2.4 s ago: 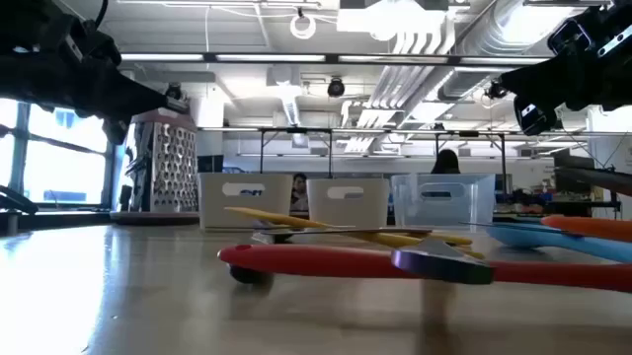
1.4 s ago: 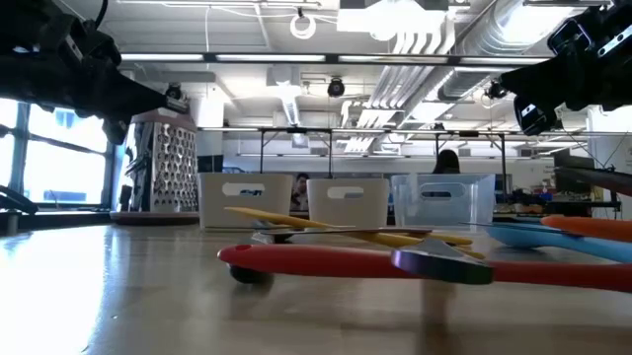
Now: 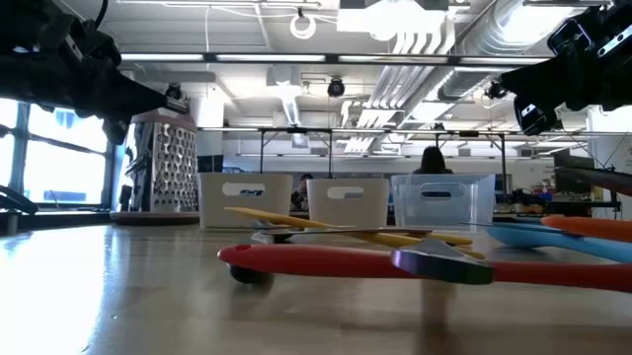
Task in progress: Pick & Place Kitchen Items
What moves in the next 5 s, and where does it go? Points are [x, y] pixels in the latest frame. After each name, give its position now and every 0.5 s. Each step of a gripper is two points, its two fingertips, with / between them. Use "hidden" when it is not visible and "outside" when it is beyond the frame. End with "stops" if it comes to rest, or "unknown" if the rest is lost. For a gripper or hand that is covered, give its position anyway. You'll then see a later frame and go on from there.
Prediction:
robot's left gripper: [170, 102]/[170, 102] [170, 102]/[170, 102] [169, 100]/[169, 100] [169, 104]/[169, 104] [170, 106]/[170, 106] [168, 106]/[168, 106] [166, 38]/[166, 38] outside outside outside outside
robot's right gripper: [502, 81]/[502, 81] [502, 81]/[502, 81] [502, 81]/[502, 81] [502, 81]/[502, 81] [502, 81]/[502, 81] [502, 81]/[502, 81] [502, 81]/[502, 81] [502, 81]/[502, 81] [507, 11]/[507, 11] outside outside

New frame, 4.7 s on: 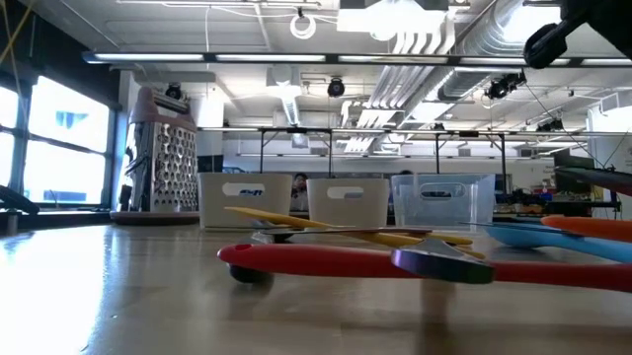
robot's left gripper: outside outside outside outside outside [383, 6]/outside [469, 57]/[511, 30] [458, 92]/[495, 69] [416, 113]/[501, 64] [417, 161]/[512, 114] [411, 211]/[509, 175]

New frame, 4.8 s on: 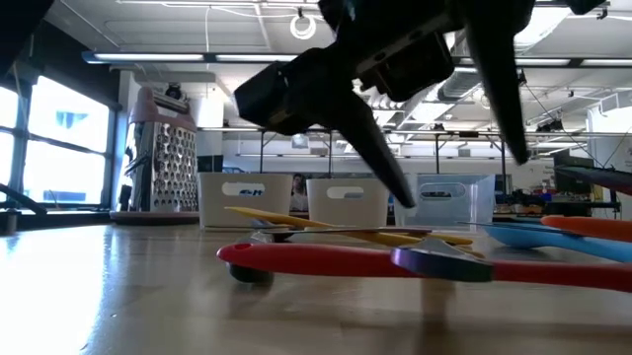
iridescent metal knife: [440, 259] [440, 259] [440, 259] [440, 259] [440, 259] [436, 257] [424, 252] [422, 252] [426, 252] [431, 252] [439, 221]
robot's left gripper: [414, 199]/[514, 158] [388, 215]/[484, 185] [387, 229]/[479, 202] [399, 262]/[500, 235] [415, 258]/[488, 238] [428, 255]/[477, 241] [436, 259]/[469, 249] [454, 255]/[459, 253] stops

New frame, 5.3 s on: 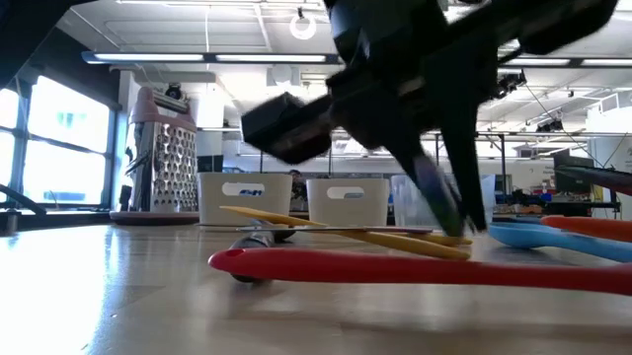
iridescent metal knife: [443, 198] [415, 160] [390, 96] [346, 44] [299, 21] [297, 53] [271, 51] [237, 84] [236, 110] [238, 133] [239, 148]
red silicone spatula: [421, 271] [417, 288] stops
robot's left gripper: [457, 216]/[462, 215] [439, 198]/[444, 197] [411, 109]/[415, 108] [342, 71]/[345, 70] [302, 32]/[304, 31] [305, 77]/[306, 77] [267, 61]/[268, 61] [220, 88]/[221, 88] [233, 108]/[234, 108] [236, 136]/[237, 135] [239, 154]/[240, 154]

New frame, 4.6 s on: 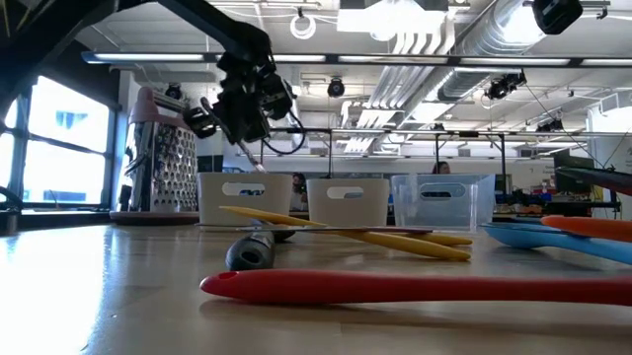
iridescent metal knife: [237, 139] [239, 150] [242, 156] [249, 182] [253, 200] stops
robot's left gripper: [235, 141]/[236, 141] [238, 156]/[239, 156] [242, 155]/[243, 155] [242, 159]/[246, 157] [241, 163]/[252, 159] [264, 112]/[273, 104] [274, 73]/[280, 65] [330, 20]/[334, 3] [442, 101]/[464, 75] [476, 180]/[502, 165] [481, 174]/[508, 158]

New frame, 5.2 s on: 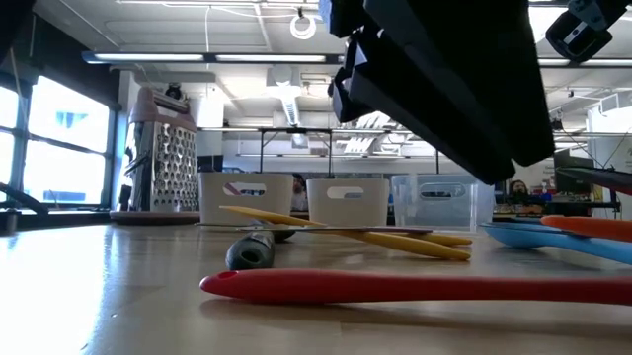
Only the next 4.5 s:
red silicone spatula: [417, 288] [417, 288] [415, 290] [411, 293] [408, 295] [406, 298] [406, 299] stops
robot's left gripper: [499, 164]/[529, 145] [500, 217]/[531, 206] [480, 280]/[509, 280] outside outside outside outside outside outside outside

